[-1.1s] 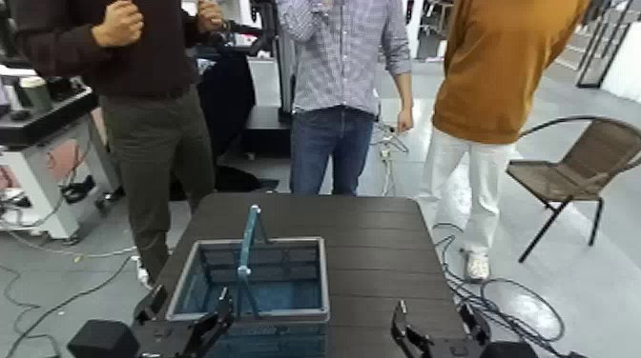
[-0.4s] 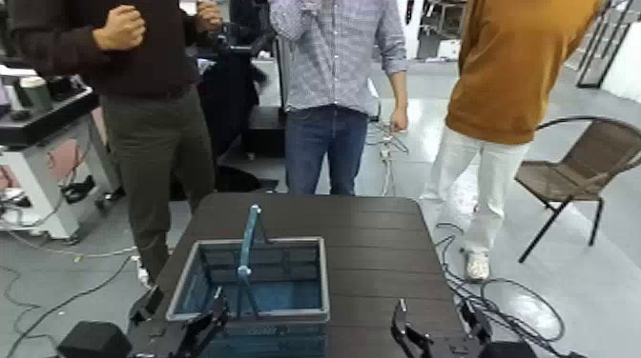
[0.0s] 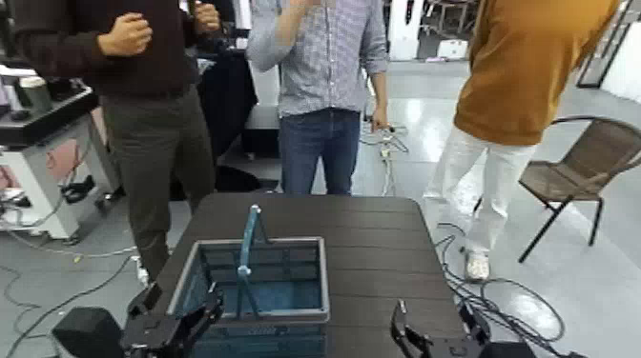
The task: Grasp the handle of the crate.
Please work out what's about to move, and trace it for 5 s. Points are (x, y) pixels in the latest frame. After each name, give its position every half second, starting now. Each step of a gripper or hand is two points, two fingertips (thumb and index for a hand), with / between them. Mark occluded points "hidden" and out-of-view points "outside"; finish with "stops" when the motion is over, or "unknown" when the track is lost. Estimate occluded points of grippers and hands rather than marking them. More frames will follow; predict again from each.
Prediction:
blue plastic crate with handle: (251, 295) (251, 295) (251, 295) (251, 295) (251, 295) (251, 295) (251, 296) (250, 297) (261, 301) (285, 314) (309, 336)
hand of person in dark sweater on the left: (140, 15)/(146, 22) (138, 17)/(146, 24) (139, 15)/(149, 22) (134, 13)/(141, 20) (132, 12)/(139, 19) stops
hand of person in checked shirt on the left: (311, 1)/(320, 1) (261, 138)/(257, 148) (281, 155)/(279, 165) (258, 166)/(254, 176) outside (306, 1)/(314, 1) (298, 51)/(301, 54) (283, 134)/(279, 143) (292, 135)/(291, 146) (280, 134)/(277, 144) (284, 135)/(282, 146)
hand of person in checked shirt on the right: (373, 127)/(377, 131) (371, 126)/(375, 131) (415, 70)/(424, 77) (370, 3)/(377, 1) (368, 3)/(373, 1) (382, 7)/(387, 3) (386, 47)/(390, 46) (380, 110)/(384, 116) (378, 131)/(382, 136) (372, 129)/(375, 135) (371, 125)/(375, 130)
robot's left gripper: (159, 286)/(218, 284) (158, 269)/(205, 263) (191, 257)/(218, 245) (221, 244)/(239, 227) (241, 242)/(257, 223) (250, 243)/(264, 224) (263, 237)/(269, 230) (267, 240)/(267, 239) (283, 238)/(283, 238) (308, 247)/(309, 246) (338, 272)/(338, 271)
robot's right gripper: (402, 315)/(469, 317) (401, 316)/(468, 318) (399, 316)/(464, 317) (393, 315)/(458, 316) (390, 314)/(454, 314) (388, 313)/(452, 314) (389, 313)/(453, 314) (391, 314)/(454, 315) (392, 314)/(456, 316) (395, 315)/(459, 317) (398, 315)/(463, 318)

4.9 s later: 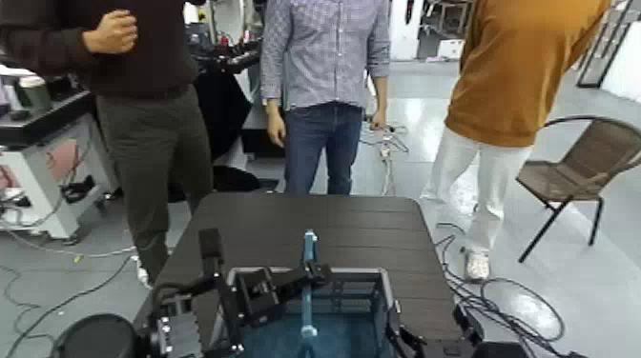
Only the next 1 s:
blue plastic crate with handle: (306, 334) (320, 342) (320, 343)
robot's left gripper: (333, 268)/(334, 267) (351, 279)/(351, 278) (355, 281)/(355, 280)

